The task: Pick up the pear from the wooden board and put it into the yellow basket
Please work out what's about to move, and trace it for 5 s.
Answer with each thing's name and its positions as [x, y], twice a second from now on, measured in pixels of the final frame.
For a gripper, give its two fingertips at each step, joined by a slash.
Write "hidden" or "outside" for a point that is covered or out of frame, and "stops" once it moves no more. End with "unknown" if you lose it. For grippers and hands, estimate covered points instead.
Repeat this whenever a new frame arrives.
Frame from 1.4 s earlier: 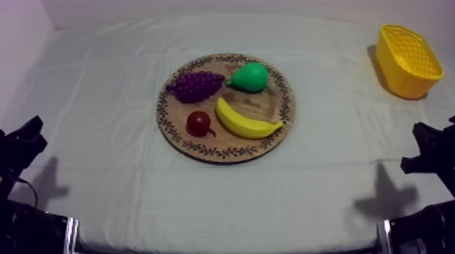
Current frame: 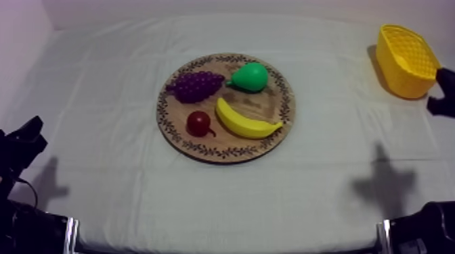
robot's right gripper: [438, 77]/[438, 77] [431, 6]/[431, 6] outside [332, 4]/outside [304, 33]/[324, 10] [276, 54]/[293, 27] [259, 72]/[274, 44] [254, 87]/[268, 60] [250, 90]/[264, 64] [245, 99]/[258, 72] [253, 86]/[263, 69]

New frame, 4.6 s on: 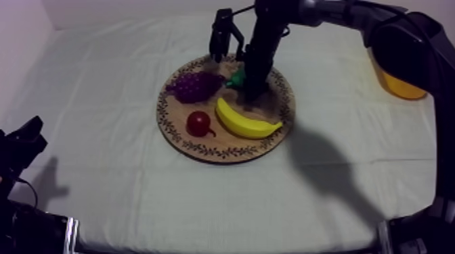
green pear: [248, 78] [255, 70] [297, 1] hidden [419, 9] [422, 35] [400, 60] [405, 55] [402, 57] [400, 54] [397, 54]
robot's right gripper: [246, 97]/[258, 73] [257, 83]/[266, 66] [302, 17]/[317, 5] outside [407, 14]/[426, 20] [411, 38]/[429, 45] [415, 30]/[440, 42] [421, 11]/[442, 21] [433, 19]/[443, 23] [450, 63]/[451, 63] [429, 106]/[429, 106]

